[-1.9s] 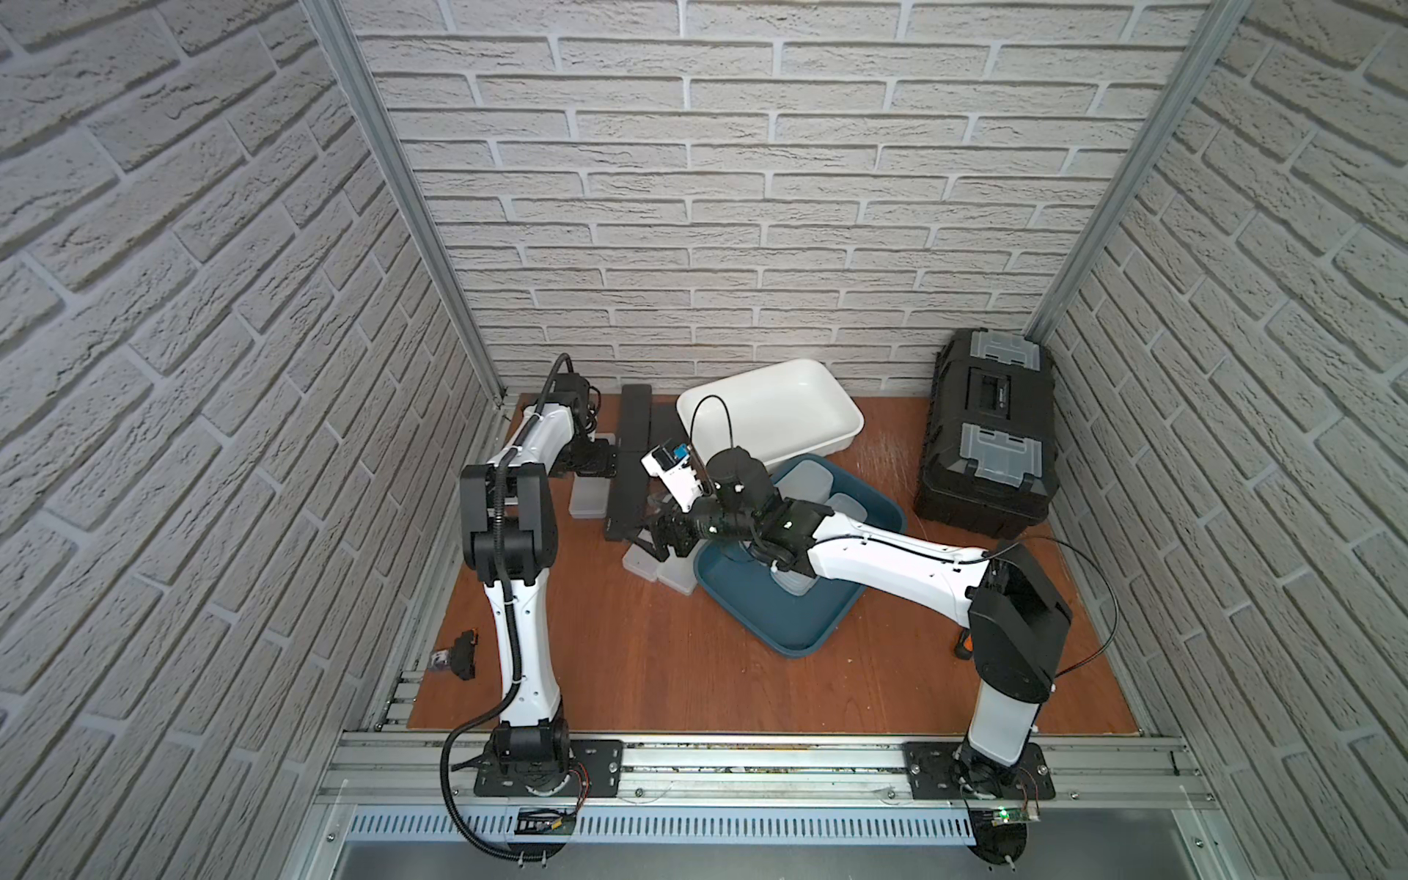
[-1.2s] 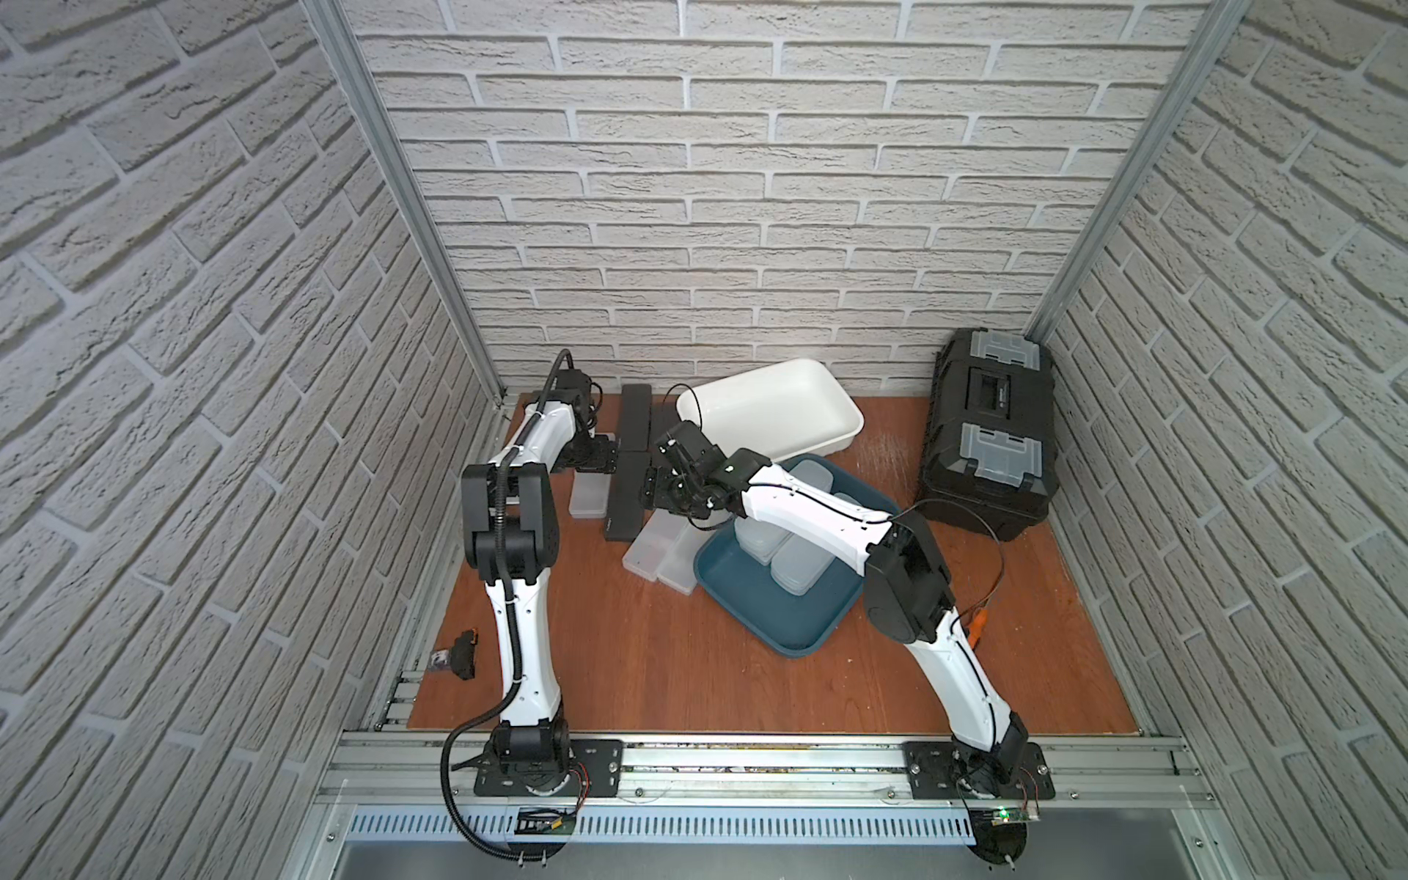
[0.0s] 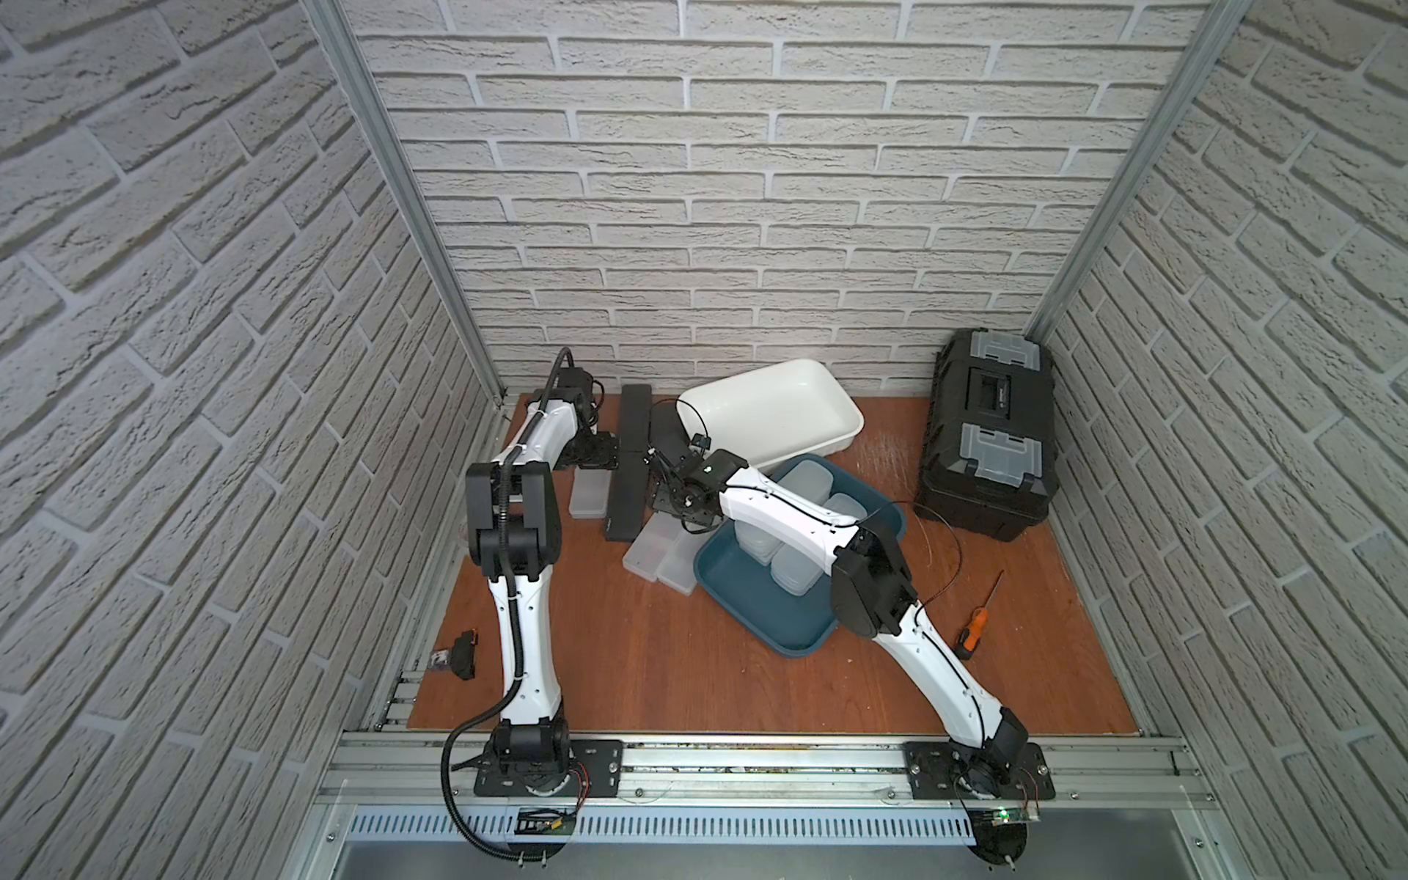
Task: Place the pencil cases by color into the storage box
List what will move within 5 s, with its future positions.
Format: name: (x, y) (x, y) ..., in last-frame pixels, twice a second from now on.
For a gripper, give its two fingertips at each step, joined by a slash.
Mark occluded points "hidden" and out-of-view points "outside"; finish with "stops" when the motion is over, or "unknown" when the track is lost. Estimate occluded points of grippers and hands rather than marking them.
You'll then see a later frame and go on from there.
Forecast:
translucent white pencil case: (592, 475) (592, 475) (592, 475) (592, 475) (592, 475) (592, 475) (590, 475) (585, 478) (584, 490) (584, 503) (583, 513)
robot's left gripper: (571, 467)/(612, 467) (575, 466)/(616, 464) (574, 472)/(615, 470) (576, 474)/(611, 472) (573, 477)/(613, 475) (572, 489)/(615, 487) (567, 497)/(609, 496) (555, 501)/(596, 498) (569, 491)/(605, 490) (568, 501)/(601, 501) (563, 529)/(603, 527)

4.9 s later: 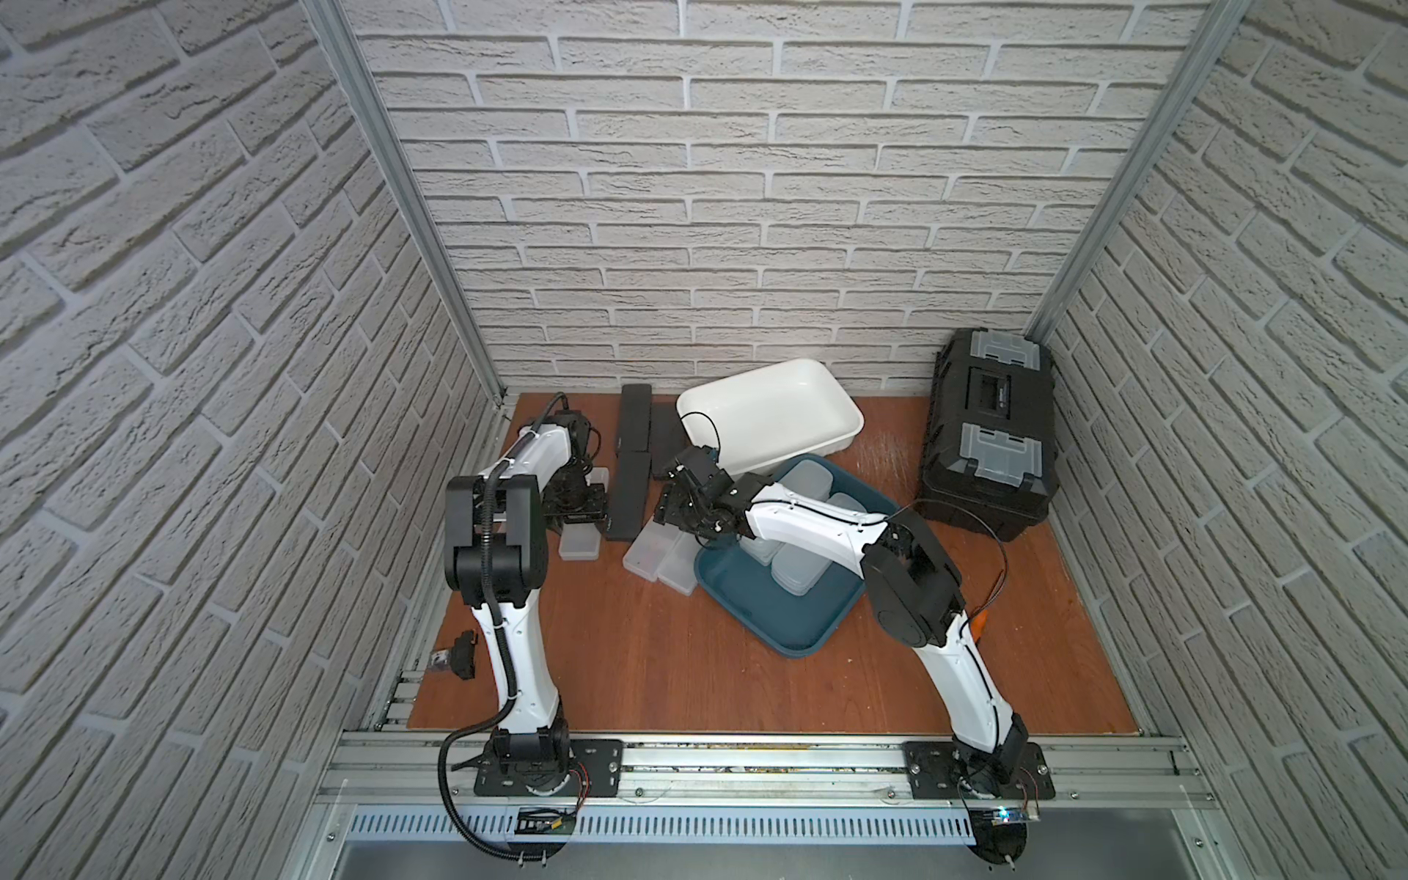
translucent white pencil case: (583, 513) (583, 513) (580, 508) (591, 493) (641, 485) (713, 497) (785, 510) (817, 530) stops
robot's left gripper: (565, 534)/(601, 532) (565, 507)/(607, 505) (566, 515)/(602, 512) (559, 480)/(598, 479) (626, 453)/(664, 461) (724, 464)/(757, 481) (779, 487)/(811, 510) (804, 515)/(834, 541) (802, 520)/(831, 544) (806, 486)/(847, 515) (694, 389)/(745, 402)
robot's right gripper: (657, 508)/(691, 520) (656, 508)/(690, 520) (658, 507)/(692, 518) (678, 507)/(713, 516) (755, 470)/(796, 475) (815, 476)/(860, 469) (784, 548)/(823, 512) (795, 563)/(831, 523) (787, 571)/(822, 529) (781, 573)/(817, 531) (767, 574)/(805, 533)

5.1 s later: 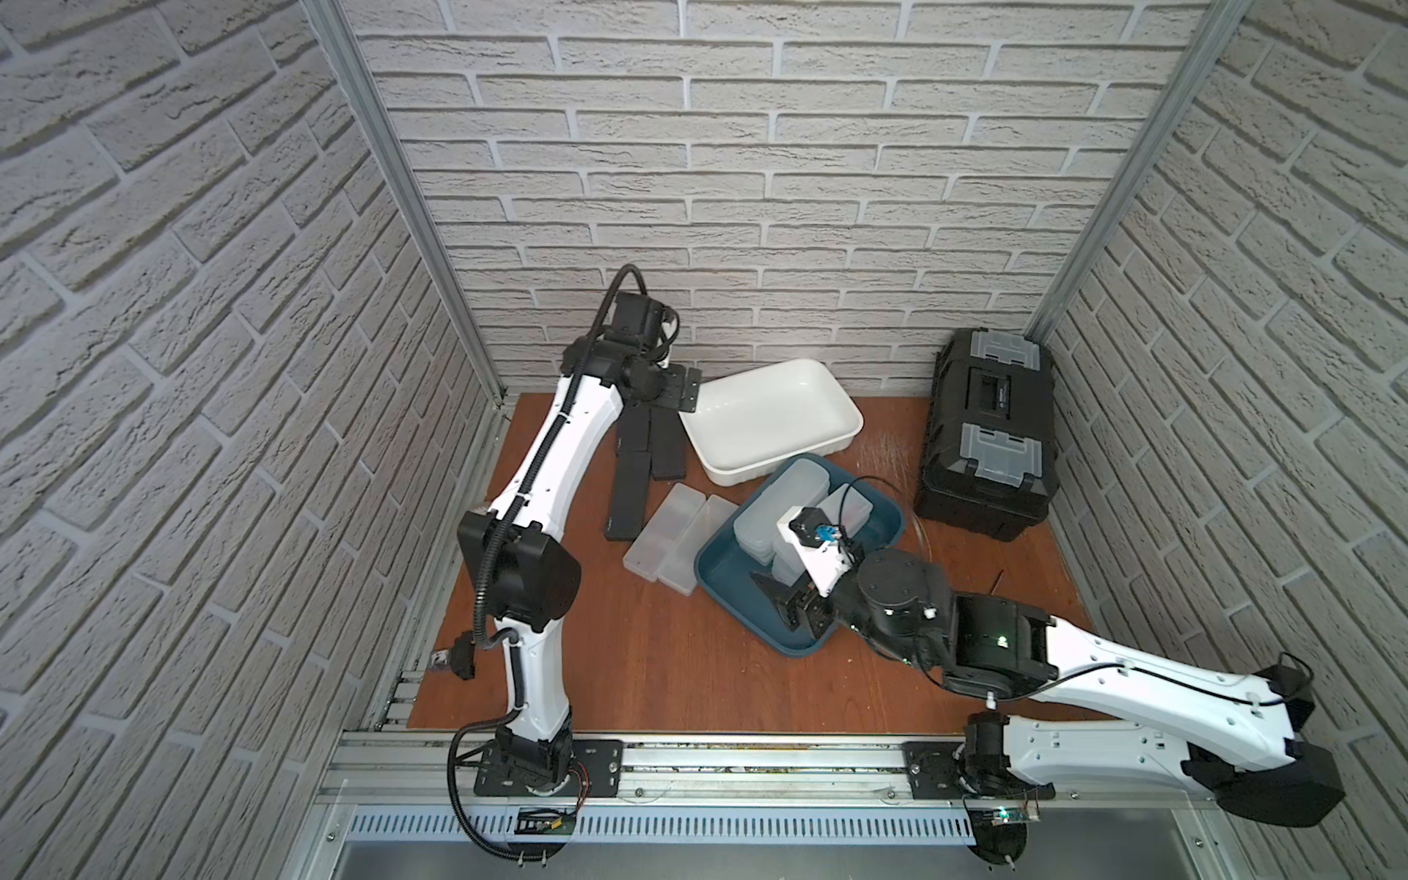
translucent white pencil case: (664, 530) (664, 530) (664, 530) (664, 530) (664, 530) (662, 530) (660, 530) (657, 526) (656, 505) (687, 481) (753, 491)
robot's left gripper: (648, 387)/(700, 395) (590, 473)/(641, 478) (616, 503)/(660, 513) (642, 510)/(680, 527) (649, 517)/(686, 535) (641, 518)/(678, 536) (639, 521)/(675, 540) (646, 524)/(675, 538) (638, 494)/(670, 506) (666, 471)/(698, 484) (744, 472)/(774, 489)
robot's right gripper: (752, 574)/(790, 534) (655, 563)/(689, 531) (684, 573)/(716, 546) (705, 555)/(737, 528) (710, 560)/(742, 534) (712, 559)/(744, 533) (713, 560)/(745, 533) (715, 557)/(747, 531) (715, 556)/(748, 529) (737, 544)/(772, 518) (777, 546)/(813, 522)

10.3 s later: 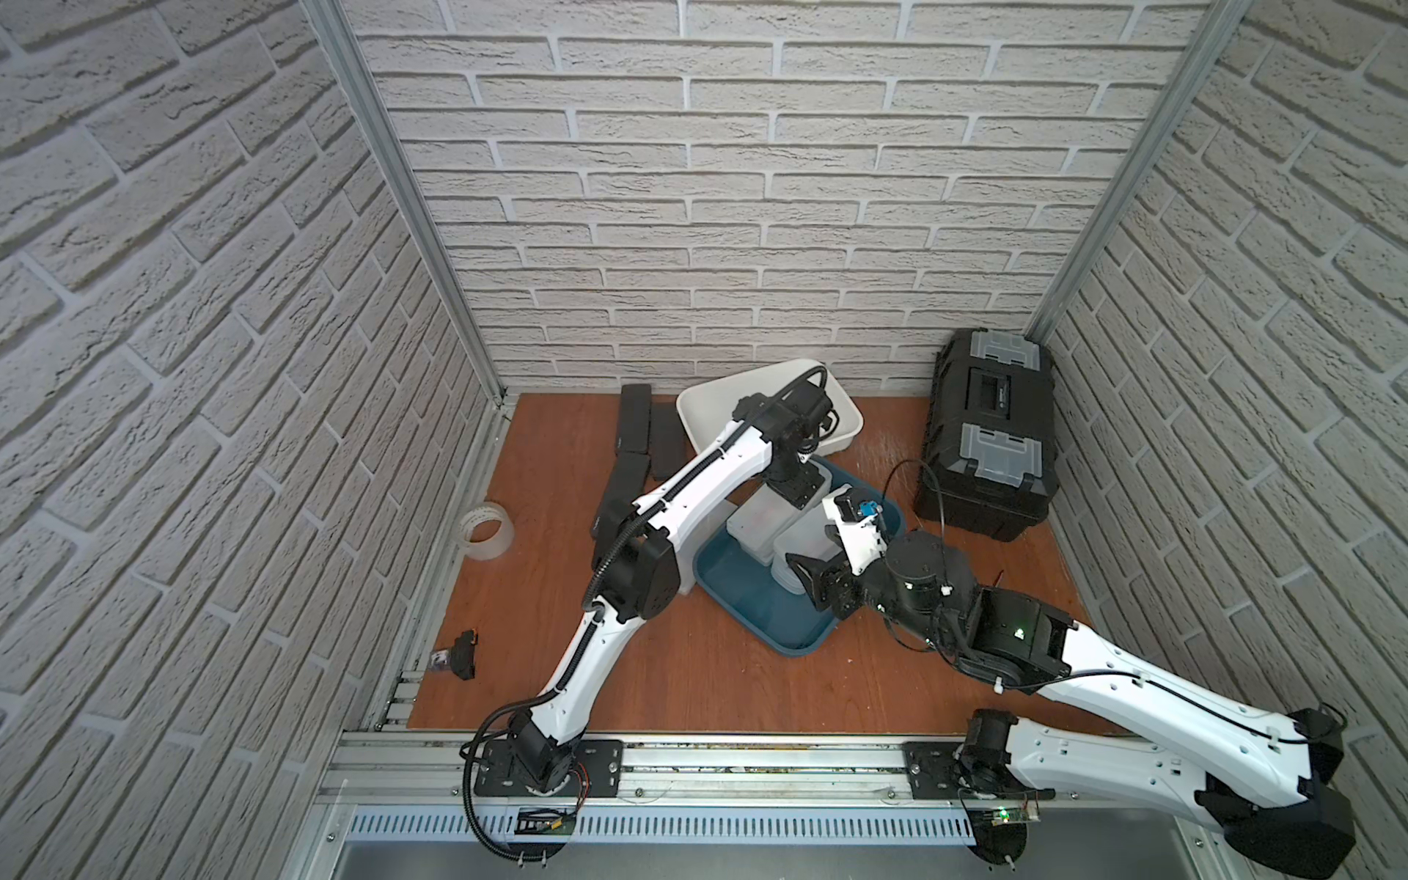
robot's left gripper: (770, 473)/(805, 498) (648, 453)/(697, 466) (603, 498)/(653, 504) (614, 516)/(660, 526) (644, 532)/(686, 551) (657, 544)/(698, 566) (665, 555)/(706, 577) (667, 552)/(705, 570) (663, 562)/(697, 573) (654, 582)/(691, 591) (655, 546)/(693, 557)
robot's right gripper: (787, 557)/(824, 532) (768, 568)/(804, 540) (710, 587)/(742, 556) (686, 595)/(714, 558) (707, 594)/(733, 555) (718, 591)/(744, 550) (718, 591)/(745, 549) (719, 590)/(746, 549) (719, 590)/(746, 549) (716, 590)/(743, 550) (731, 576)/(761, 538)

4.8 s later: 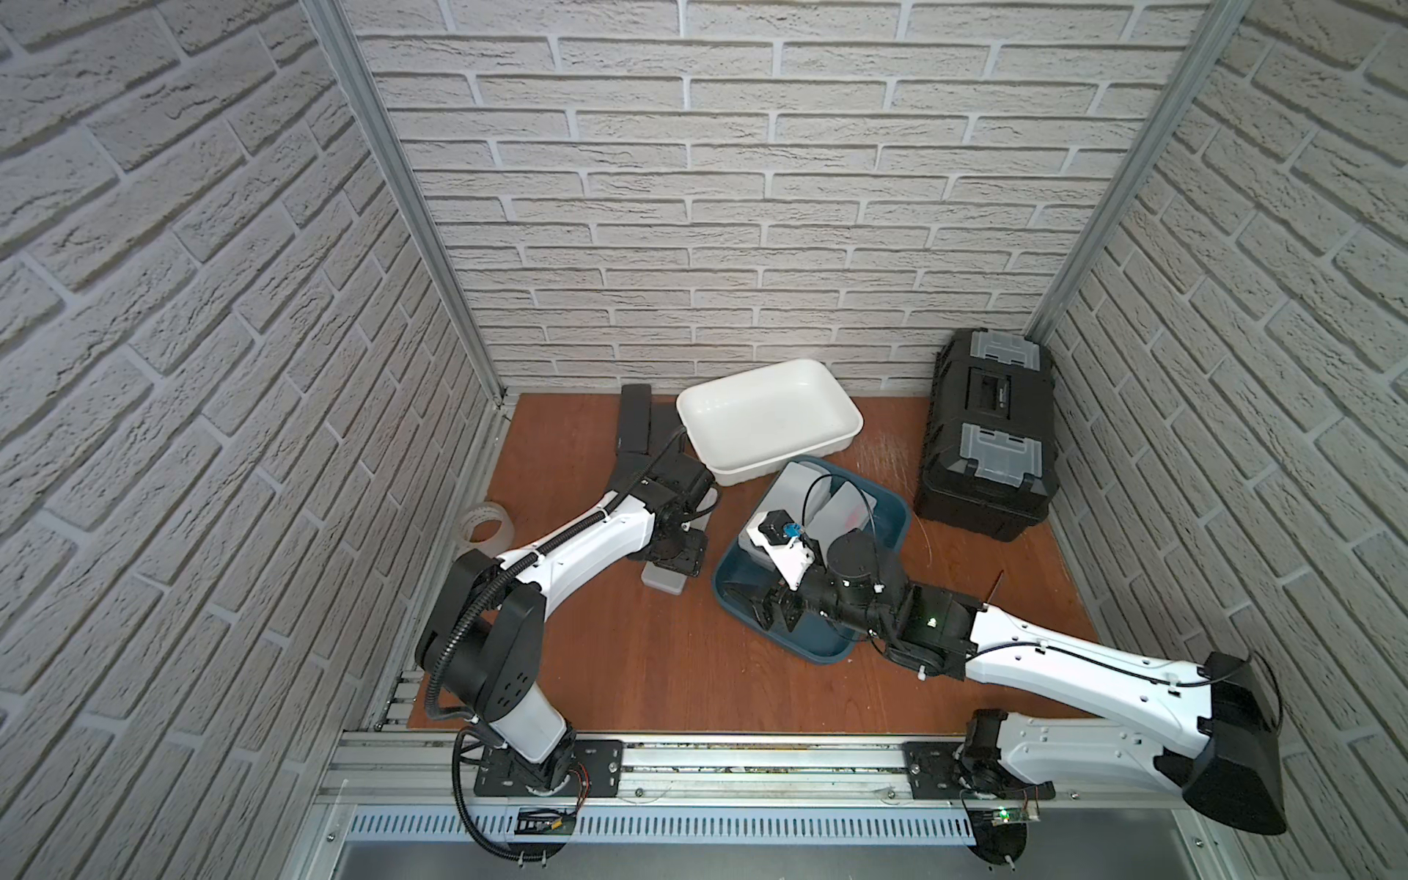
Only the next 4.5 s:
robot's left gripper: (654, 555)/(691, 565) (660, 530)/(698, 540) (643, 573)/(684, 576) (643, 577)/(687, 573) (552, 537)/(608, 522) (535, 550)/(594, 533) (528, 551)/(587, 533) (529, 543)/(583, 521) (539, 513)/(588, 499) (544, 508)/(594, 498)
robot's right gripper: (723, 584)/(752, 544) (743, 566)/(777, 532) (729, 552)/(766, 525) (719, 550)/(760, 534) (650, 524)/(693, 519) (625, 565)/(673, 559) (635, 560)/(684, 559) (644, 556)/(692, 559) stops

